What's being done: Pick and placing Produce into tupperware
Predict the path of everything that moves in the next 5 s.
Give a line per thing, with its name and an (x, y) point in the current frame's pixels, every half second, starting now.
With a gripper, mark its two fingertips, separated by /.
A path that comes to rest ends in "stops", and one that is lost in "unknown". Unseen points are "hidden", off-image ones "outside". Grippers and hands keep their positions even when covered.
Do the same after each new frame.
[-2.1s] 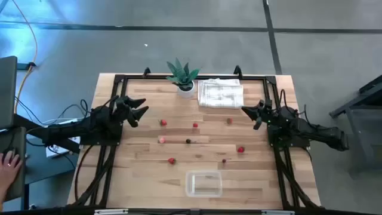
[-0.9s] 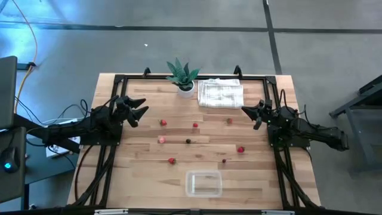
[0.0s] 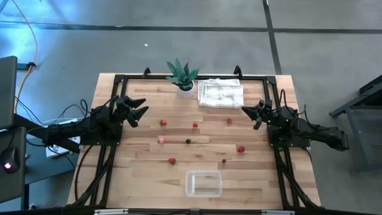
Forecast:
robot's left gripper: (146, 100)/(149, 107) (146, 100)/(148, 105) (146, 100)/(148, 105) (146, 100)/(148, 104) (148, 105)/(148, 108) (152, 99)/(155, 104) (157, 96)/(161, 103) stops
robot's right gripper: (241, 108)/(241, 108) (241, 108)/(241, 108) (241, 108)/(241, 108) (241, 108)/(241, 108) (247, 101)/(247, 101) (237, 109)/(237, 109) (229, 120)/(232, 118) (224, 122)/(227, 119) (224, 122)/(227, 119) (224, 123)/(224, 123) (206, 133)/(206, 133)

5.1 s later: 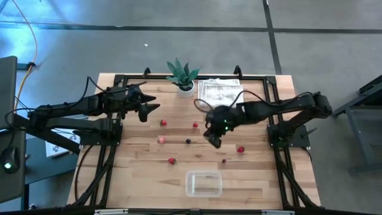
robot's left gripper: (157, 98)/(160, 105) (155, 100)/(159, 107) (155, 101)/(159, 107) (155, 101)/(159, 107) (155, 101)/(159, 107) (148, 109)/(153, 116) (153, 120)/(159, 126) (153, 119)/(160, 122) (158, 119)/(165, 122) stops
robot's right gripper: (203, 136)/(203, 136) (203, 172)/(203, 172) (205, 181)/(205, 180) (213, 167)/(215, 165) (239, 150)/(241, 148) (244, 140)/(247, 139) (240, 138)/(242, 137) stops

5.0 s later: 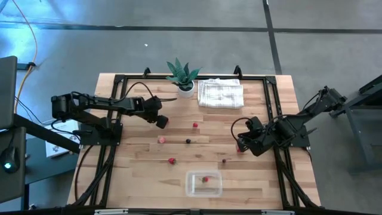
large red strawberry: (165, 122) (165, 122) hidden hidden hidden hidden hidden (184, 152) (193, 169) (198, 177) (197, 179)
robot's left gripper: (158, 120)/(164, 123) (158, 120)/(164, 124) (159, 120)/(165, 124) (162, 121)/(166, 124) (162, 122)/(162, 122) (169, 123)/(169, 123) (183, 135)/(183, 135) (183, 158)/(183, 158) (191, 173)/(191, 173) (197, 182)/(197, 182) (195, 182)/(195, 182)

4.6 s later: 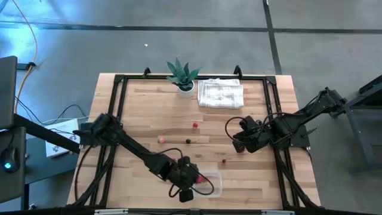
robot's left gripper: (197, 183)/(197, 183) (194, 182)/(194, 182) (193, 174)/(194, 181) (171, 142)/(174, 150) (157, 135)/(161, 141) (159, 134)/(163, 141) stops
robot's right gripper: (234, 137)/(236, 135) (234, 137)/(236, 135) (234, 138)/(236, 136) (237, 149)/(239, 148) (231, 160)/(233, 159) (232, 159)/(234, 157) (229, 164)/(231, 158) (227, 163)/(228, 156) (227, 163)/(229, 157) (228, 161)/(228, 161) (218, 161)/(218, 161)

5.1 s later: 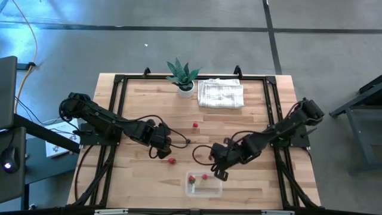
robot's left gripper: (162, 136)/(166, 143) (163, 137)/(167, 144) (164, 138)/(167, 145) (164, 138)/(167, 145) (164, 138)/(167, 145) (175, 137)/(177, 144) (164, 123)/(166, 130) (159, 133)/(162, 140) (159, 137)/(162, 143) (161, 139)/(164, 145) (163, 141)/(164, 142)
robot's right gripper: (215, 162)/(215, 162) (209, 181)/(209, 181) (207, 185)/(207, 185) (208, 185)/(209, 180) (212, 168)/(214, 162) (217, 157)/(220, 152) (221, 144)/(225, 140) (225, 137)/(230, 132) stops

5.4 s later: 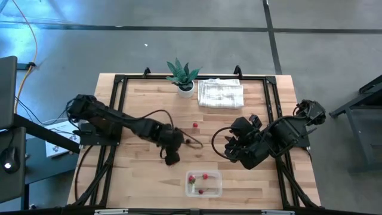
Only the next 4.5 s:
pink berry: hidden hidden (190, 174) hidden (212, 180) stops
robot's left gripper: (177, 149)/(178, 150) (189, 167)/(189, 169) (191, 173)/(191, 175) (190, 179)/(189, 181) (190, 175)/(189, 184) (179, 150)/(180, 159) (167, 134)/(170, 143) stops
robot's right gripper: (226, 137)/(230, 132) (226, 137)/(230, 132) (226, 137)/(230, 132) (226, 137)/(230, 132) (225, 137)/(229, 132) (237, 149)/(242, 146) (252, 151)/(257, 150) (243, 148)/(247, 149) stops

